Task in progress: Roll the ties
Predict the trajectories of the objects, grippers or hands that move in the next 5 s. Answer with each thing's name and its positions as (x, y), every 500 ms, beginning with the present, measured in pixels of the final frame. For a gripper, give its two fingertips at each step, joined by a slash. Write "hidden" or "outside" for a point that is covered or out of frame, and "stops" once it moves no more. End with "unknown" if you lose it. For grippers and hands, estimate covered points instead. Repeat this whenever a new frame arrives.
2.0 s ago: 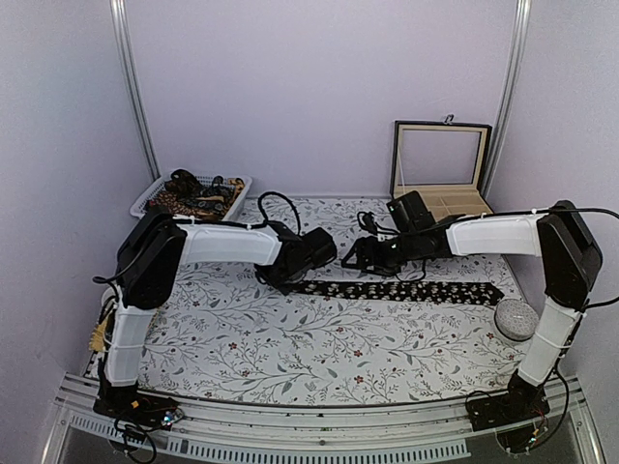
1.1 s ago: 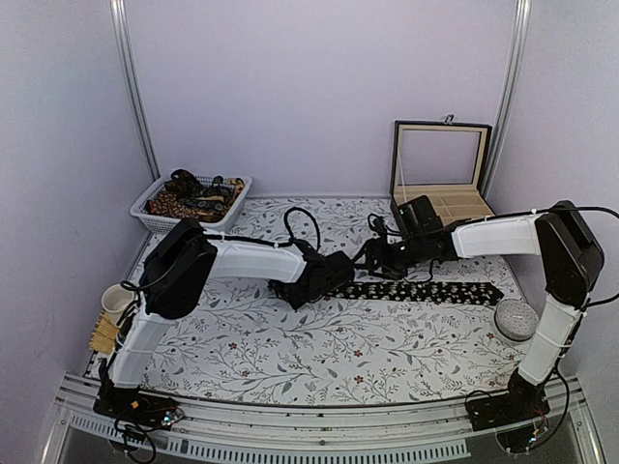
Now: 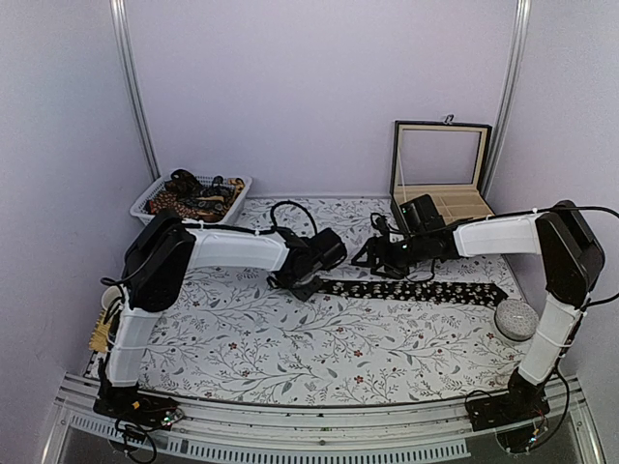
robot's left gripper: (289, 277)/(300, 286) (291, 267)/(304, 279) (281, 250)/(299, 259) (259, 259)/(275, 260) (268, 265)/(282, 264) (270, 273)/(283, 272) (274, 277)/(284, 276) (268, 281)/(278, 279) (260, 259)/(284, 265) (266, 251)/(276, 280) (273, 266)/(274, 291)
robot's right gripper: (353, 262)/(372, 271) (352, 261)/(371, 271) (344, 252)/(362, 262) (302, 254)/(318, 263) (289, 269)/(301, 278) (286, 271)/(295, 278) (288, 275)/(293, 279) (290, 281)/(292, 283) stops

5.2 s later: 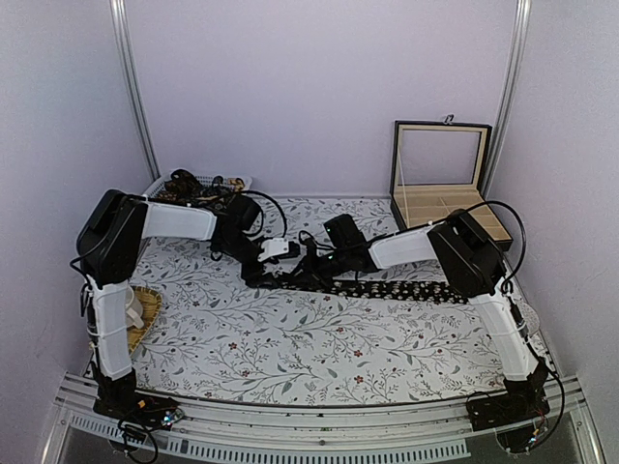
robot's left gripper: (277, 264)/(277, 288) (280, 276)/(279, 290) (280, 278)/(280, 287) (279, 271)/(280, 289) (269, 271)/(280, 285) (269, 278)/(277, 275) (274, 282)/(282, 278) (281, 280)/(282, 279) (279, 279)/(280, 279) (270, 276)/(272, 276) (274, 267)/(276, 268)
robot's right gripper: (288, 280)/(292, 283) (287, 279)/(292, 283) (285, 276)/(293, 283) (288, 279)/(291, 282) (288, 280)/(291, 283) (288, 280)/(291, 283) (288, 280)/(291, 283) (288, 279)/(292, 282) (302, 273)/(314, 282) (344, 265)/(360, 271) (353, 271)/(370, 275)

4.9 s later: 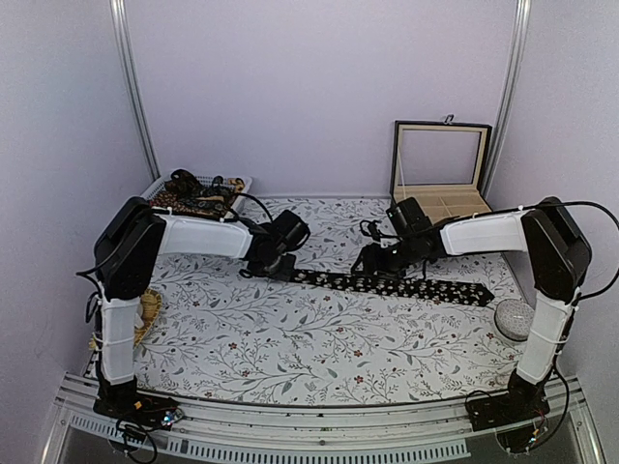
black floral tie: (395, 288) (394, 286) (394, 289) (395, 294) (397, 296) (402, 296) (405, 296) (408, 296) (411, 297) (408, 297) (402, 295)
robot's left gripper: (273, 269)/(275, 269) (274, 264)/(276, 265) (274, 264)/(276, 265) (272, 270)/(274, 271) (277, 272)/(278, 273) (276, 275)/(278, 276) (278, 273)/(280, 274) (281, 272)/(290, 280) (285, 268)/(302, 280) (290, 262)/(313, 277) (270, 247)/(305, 253)
robot's right gripper: (352, 271)/(369, 275) (354, 280)/(372, 283) (352, 282)/(367, 286) (364, 300)/(378, 305) (368, 305)/(384, 310) (363, 299)/(379, 306) (361, 298)/(377, 307) (361, 296)/(376, 304) (358, 290)/(373, 299) (355, 279)/(369, 289) (341, 256)/(353, 264)

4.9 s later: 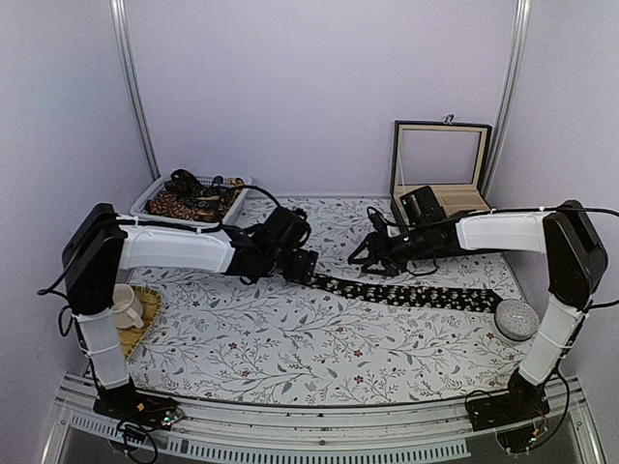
robot's left gripper: (276, 252)/(311, 262) (261, 262)/(289, 256) (274, 269)/(292, 261) (280, 273)/(294, 265) (287, 275)/(295, 267) (287, 273)/(289, 272) (290, 267)/(292, 267) (298, 261)/(300, 261) (295, 270)/(297, 271) (296, 278)/(297, 278) (305, 278)/(306, 279)
robot's right gripper: (349, 261)/(362, 270) (309, 260)/(318, 266) (304, 273)/(308, 276) (300, 274)/(303, 276) (298, 272)/(300, 274) (299, 272)/(301, 274) (305, 271)/(315, 278) (350, 275)/(362, 285) (354, 275)/(366, 284) stops

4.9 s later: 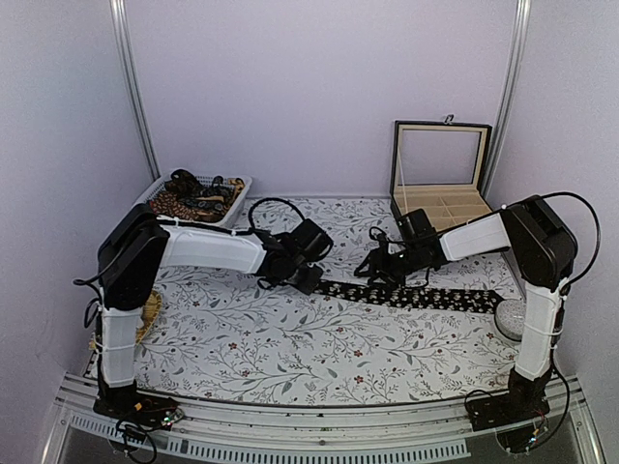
black floral tie: (405, 297) (408, 297) (411, 297) (413, 297) (416, 298) (418, 299) (414, 299) (409, 298) stops
robot's left gripper: (303, 275)/(305, 276) (293, 282)/(294, 284) (291, 285)/(293, 286) (296, 284)/(304, 293) (305, 282)/(318, 297) (304, 280)/(319, 297) (303, 267)/(322, 287) (293, 263)/(317, 282) (270, 263)/(293, 269) (279, 279)/(298, 280) (283, 280)/(301, 279)
robot's right gripper: (357, 273)/(371, 282) (357, 273)/(371, 282) (358, 272)/(371, 282) (358, 272)/(371, 282) (358, 272)/(371, 282) (357, 273)/(370, 282) (352, 270)/(365, 279) (333, 258)/(346, 267) (317, 264)/(325, 270) (319, 280)/(324, 283) (315, 285)/(320, 288)

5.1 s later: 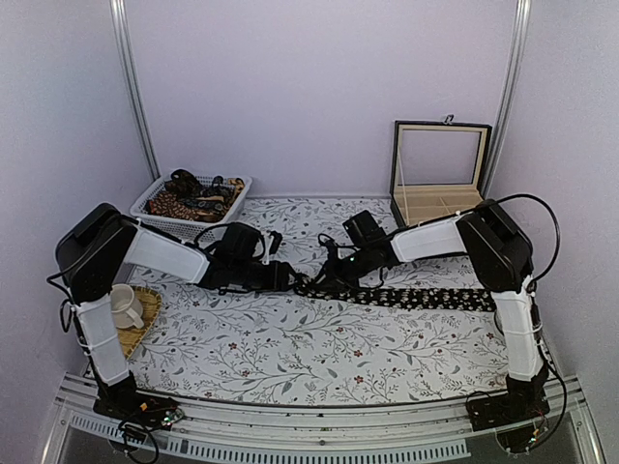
black floral tie: (406, 298) (405, 298) (405, 298) (405, 298) (405, 298) (407, 298) (413, 298) (418, 299) (423, 300) (427, 301) (431, 303)
robot's left gripper: (283, 283)/(301, 281) (288, 288)/(302, 284) (283, 288)/(297, 284) (293, 286)/(305, 281) (297, 287)/(298, 287) (299, 281)/(301, 282) (302, 280)/(304, 281) (307, 283)/(309, 285) (315, 284)/(320, 290) (319, 281)/(327, 292) (328, 282)/(337, 294)
robot's right gripper: (312, 286)/(317, 288) (307, 287)/(309, 288) (306, 287)/(307, 287) (306, 287)/(307, 287) (305, 286)/(308, 288) (328, 280)/(339, 287) (366, 284)/(378, 292) (369, 282)/(381, 291) (371, 279)/(381, 288) (372, 279)/(381, 286) (375, 286)/(379, 290)

